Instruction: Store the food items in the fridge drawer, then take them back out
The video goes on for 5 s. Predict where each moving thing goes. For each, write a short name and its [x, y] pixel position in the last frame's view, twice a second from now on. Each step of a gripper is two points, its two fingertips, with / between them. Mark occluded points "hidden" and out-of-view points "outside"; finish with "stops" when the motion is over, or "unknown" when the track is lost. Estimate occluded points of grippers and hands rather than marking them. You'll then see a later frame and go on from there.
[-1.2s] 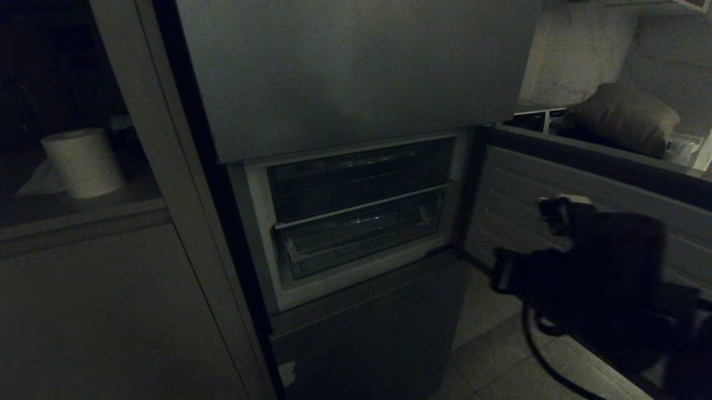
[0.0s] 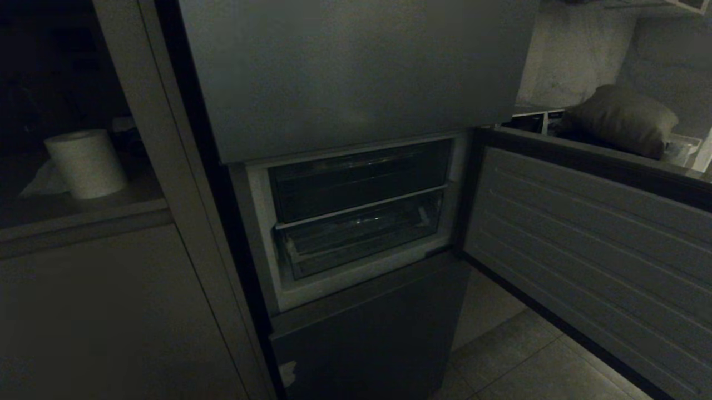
gray fridge compartment door: [601, 249] [599, 247] [589, 237] [578, 223] [578, 223] [578, 223] [578, 223] [578, 224] [563, 239] [500, 244] [456, 229]
robot's right gripper: outside outside outside outside outside outside outside outside outside outside [573, 270]/[574, 271]

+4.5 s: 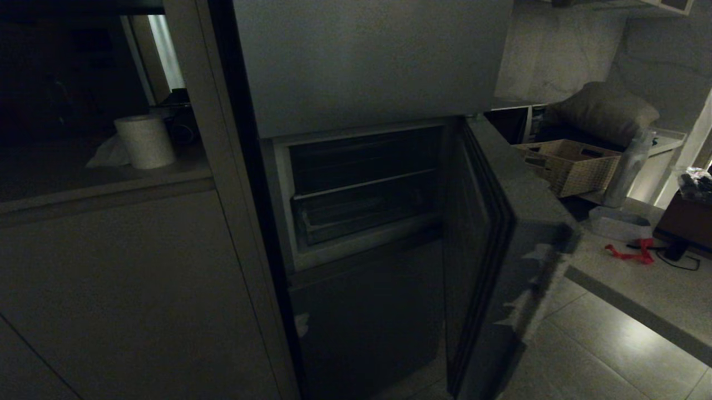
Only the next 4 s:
gray fridge compartment door: [503, 244] [459, 230] [414, 216] [383, 205] [377, 199] stops
robot's right gripper: outside [589, 273]/[590, 273] [396, 211]/[397, 211] [330, 153]/[331, 153] [356, 162]/[357, 162] [542, 168]/[544, 168] outside outside outside

